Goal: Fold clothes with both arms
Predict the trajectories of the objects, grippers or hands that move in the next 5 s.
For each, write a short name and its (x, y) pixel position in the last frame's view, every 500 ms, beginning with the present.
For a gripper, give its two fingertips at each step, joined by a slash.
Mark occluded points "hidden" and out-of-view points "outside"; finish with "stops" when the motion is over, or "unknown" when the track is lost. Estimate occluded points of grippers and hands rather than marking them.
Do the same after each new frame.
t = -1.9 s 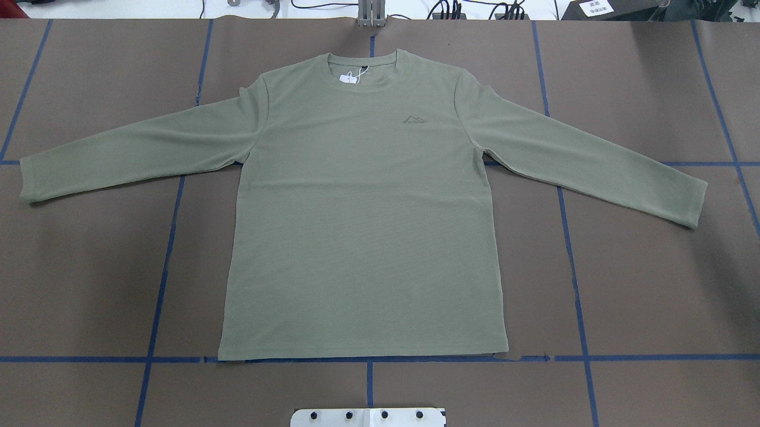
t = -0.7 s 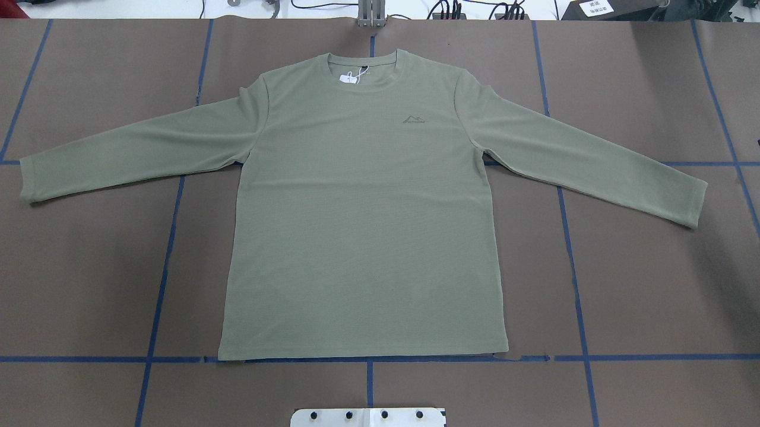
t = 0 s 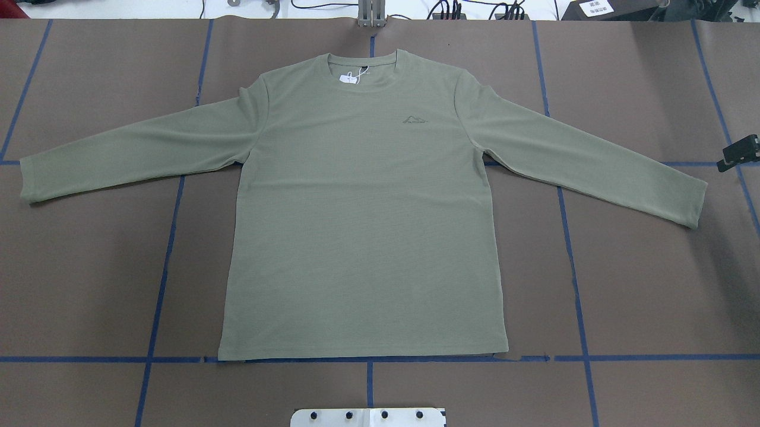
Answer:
green long-sleeve shirt: (366, 200) (366, 200) (366, 200) (366, 200) (366, 200) (366, 200) (365, 200) (357, 200) (346, 200) (339, 201) (337, 202)
robot's right gripper: (711, 170)/(753, 174) (696, 174)/(736, 182) (691, 182)/(728, 190) (689, 188)/(715, 194) (688, 188)/(706, 192) (688, 188)/(693, 189) (677, 176)/(678, 176) (598, 143)/(600, 144) (456, 102)/(457, 103) (320, 108)/(322, 109) (258, 132)/(260, 133)

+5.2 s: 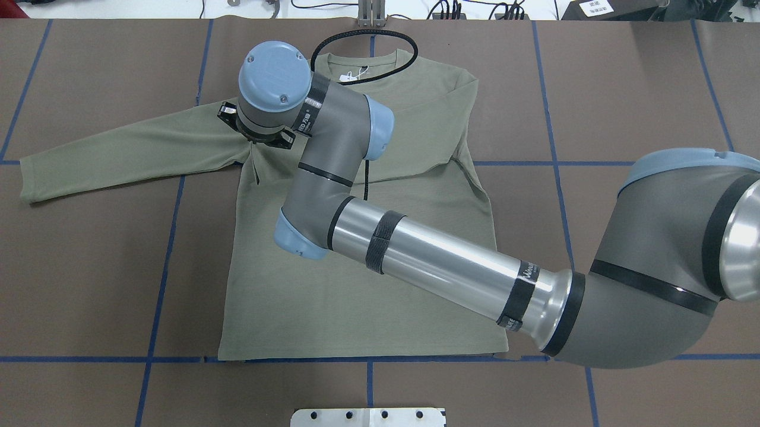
robot's left gripper: outside outside outside outside outside/(28, 156) outside/(33, 161) (12, 161)/(44, 165) (15, 163)/(44, 167) (14, 165)/(43, 169) (16, 166)/(41, 169) (21, 168)/(38, 170)
robot's right gripper: (252, 138)/(254, 138) (245, 137)/(246, 138) (230, 133)/(253, 143) (248, 105)/(280, 121) (339, 105)/(369, 122) (367, 112)/(397, 127) (374, 116)/(403, 131) (379, 115)/(408, 130) (382, 115)/(411, 130) stops

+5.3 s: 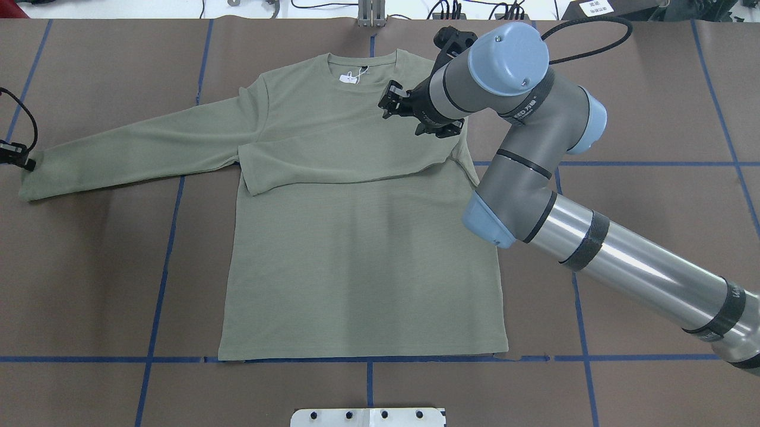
green long-sleeve shirt: (336, 203) (342, 204) (348, 205) (355, 208) (363, 211) stops
robot's left gripper: (33, 166)/(34, 166) (66, 146)/(67, 146) (164, 98)/(165, 97) (316, 59)/(317, 59) (424, 81)/(425, 80) (460, 112)/(461, 111) (462, 122)/(475, 114) (454, 146)/(477, 131) (392, 181)/(416, 167) (338, 206)/(361, 195) (322, 216)/(347, 206)
robot's right gripper: (386, 115)/(416, 130) (414, 104)/(448, 122) (510, 90)/(550, 106) (618, 99)/(659, 109) (657, 107)/(698, 116) (659, 110)/(701, 119) (657, 111)/(699, 120) (614, 122)/(655, 135) (511, 189)/(551, 208) (468, 281)/(508, 301) (475, 313)/(513, 336)

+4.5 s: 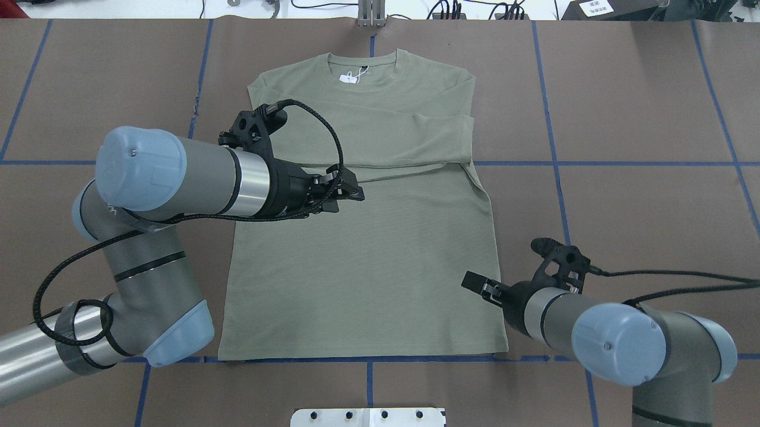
robot's left gripper: (339, 205)/(363, 194) (322, 216)/(347, 206) (319, 217)/(347, 207) (316, 218)/(344, 207) (316, 218)/(344, 207) (317, 218)/(345, 207) (300, 224)/(328, 212) (260, 270)/(290, 259) (220, 317)/(251, 305) (210, 348)/(241, 335) (212, 364)/(239, 352)
robot's right gripper: (468, 279)/(509, 298) (475, 312)/(512, 335) (483, 323)/(519, 346) (483, 329)/(517, 351) (489, 334)/(509, 347) (499, 346)/(499, 346) (508, 351)/(508, 352) (513, 352)/(514, 352) stops

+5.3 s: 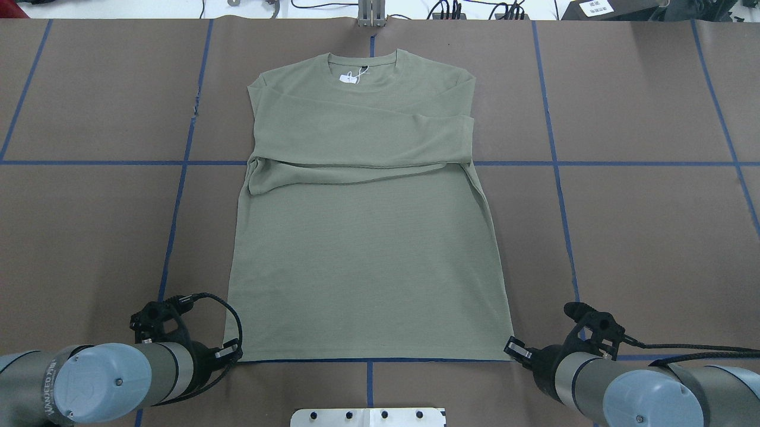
green long-sleeve shirt: (366, 213) (366, 214) (370, 225) (376, 239) (378, 233) (377, 205) (375, 176) (375, 162) (374, 157) stops
robot's left gripper: (217, 363)/(235, 355) (228, 360)/(228, 359) (231, 373)/(231, 373) (235, 393)/(235, 393) (242, 367)/(242, 367) (243, 262)/(243, 262) (243, 183)/(243, 183) (245, 127)/(245, 127) (246, 112)/(246, 112) stops
robot's right gripper: (515, 354)/(516, 354) (515, 354)/(515, 354) (516, 373)/(516, 374) (535, 391)/(536, 392) (536, 349)/(536, 349) (517, 261)/(517, 261) (511, 175)/(512, 175) (509, 123)/(509, 123) (502, 106)/(502, 106) stops

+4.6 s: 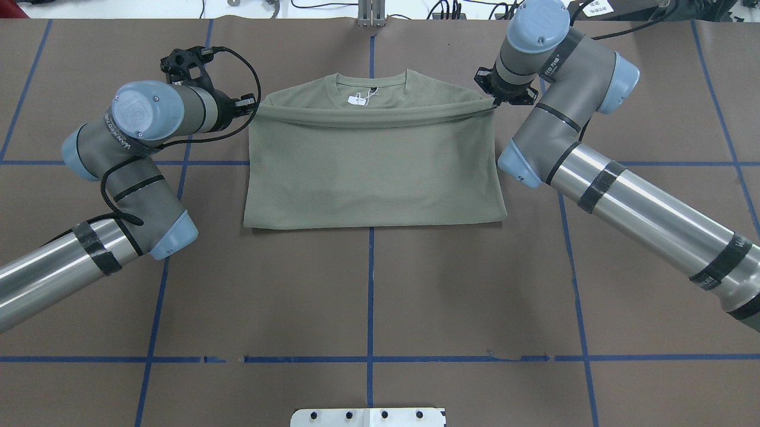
green long-sleeve shirt: (373, 153) (373, 152) (373, 152) (373, 152) (373, 152) (373, 152) (373, 152) (373, 152) (373, 152) (384, 164) (397, 177)
robot's left gripper: (245, 110)/(246, 110) (247, 108)/(247, 108) (249, 106)/(249, 106) (245, 103)/(250, 102) (236, 99)/(248, 96) (234, 100)/(248, 97) (234, 101)/(248, 98) (233, 101)/(247, 98) (233, 101)/(248, 98) (242, 97)/(256, 93) (234, 133)/(248, 128)
robot's right gripper: (497, 102)/(498, 103) (497, 103)/(497, 103) (498, 104)/(498, 104) (493, 102)/(497, 103) (486, 107)/(505, 116) (502, 164)/(527, 180) (496, 197)/(519, 218) (491, 207)/(513, 226) (495, 212)/(505, 221) (508, 219)/(509, 220) (518, 247)/(519, 247)

